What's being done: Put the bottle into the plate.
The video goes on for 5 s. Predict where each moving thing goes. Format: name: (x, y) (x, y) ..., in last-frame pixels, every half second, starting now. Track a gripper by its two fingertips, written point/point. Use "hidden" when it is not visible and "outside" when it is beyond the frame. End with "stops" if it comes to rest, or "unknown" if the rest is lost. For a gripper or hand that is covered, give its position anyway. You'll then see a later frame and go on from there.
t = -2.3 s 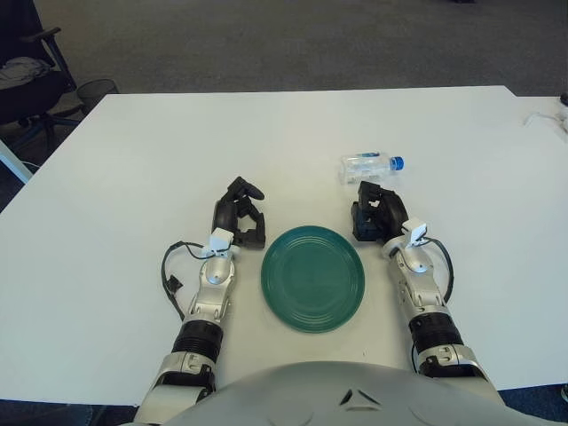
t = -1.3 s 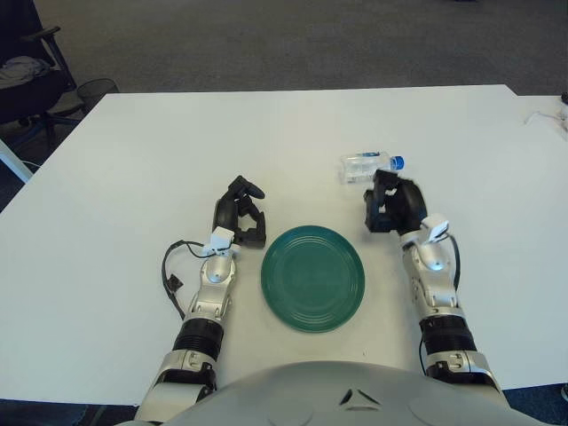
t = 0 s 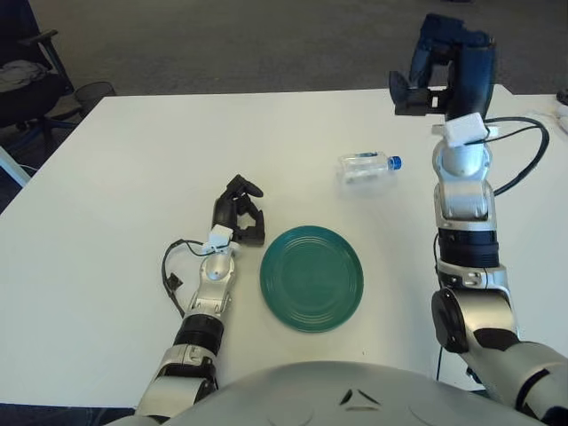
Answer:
right gripper: (394, 73)/(414, 77) (381, 83)/(394, 71) (369, 102)/(370, 70) (362, 148)/(337, 90) (368, 175)/(330, 119) (367, 189)/(334, 142) (365, 181)/(338, 132) (364, 183)/(340, 133) (365, 180)/(345, 130) (365, 184)/(345, 135) (363, 191)/(342, 143)

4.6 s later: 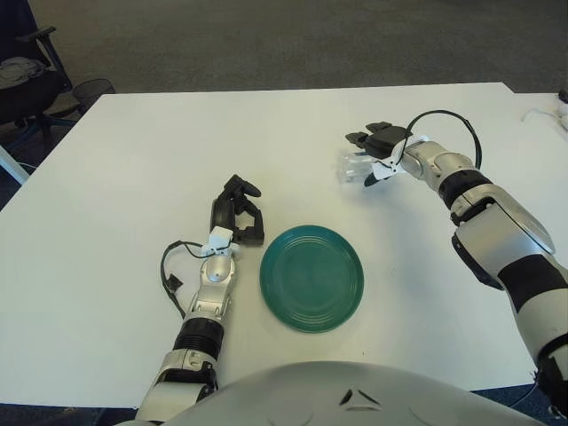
clear plastic bottle with blue cap: (370, 167) (369, 168) (369, 172) (368, 173) (367, 174) (366, 176) (365, 178) (363, 174) (360, 162) (350, 149) (331, 165)
right gripper: (366, 185)/(345, 137) (363, 193)/(341, 144) (361, 198)/(339, 150) (360, 197)/(339, 150) (358, 197)/(339, 152) (356, 197)/(344, 164) (356, 197)/(345, 168) (356, 192)/(344, 165) (352, 182)/(341, 154) (346, 171)/(329, 141) (336, 182)/(306, 158)

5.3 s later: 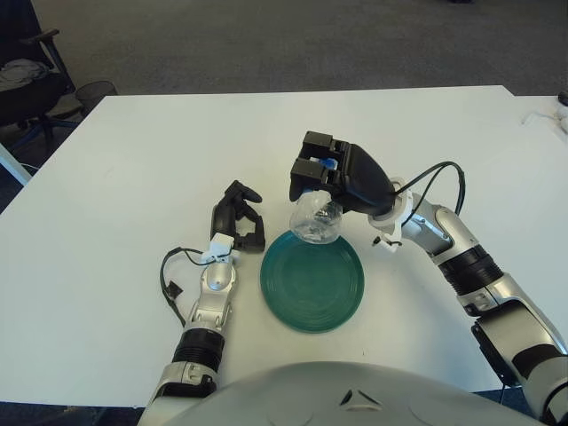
clear plastic bottle with blue cap: (319, 204) (316, 235) (318, 253) (319, 257) (318, 257) (309, 253) (291, 268) stops
right gripper: (332, 208)/(293, 199) (335, 236)/(290, 233) (341, 253)/(293, 255) (342, 257)/(295, 258) (342, 261)/(293, 256) (339, 265)/(277, 242) (340, 263)/(265, 237) (340, 260)/(261, 233) (333, 221)/(278, 169) (324, 174)/(298, 90) (355, 123)/(359, 87)

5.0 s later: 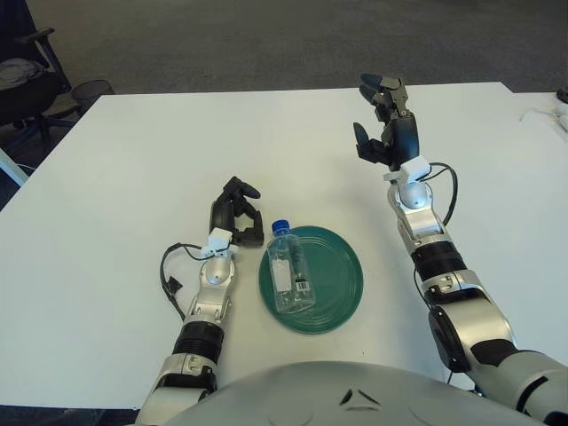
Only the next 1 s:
right gripper: (355, 123)/(359, 87) (357, 129)/(359, 93) (359, 134)/(359, 100)

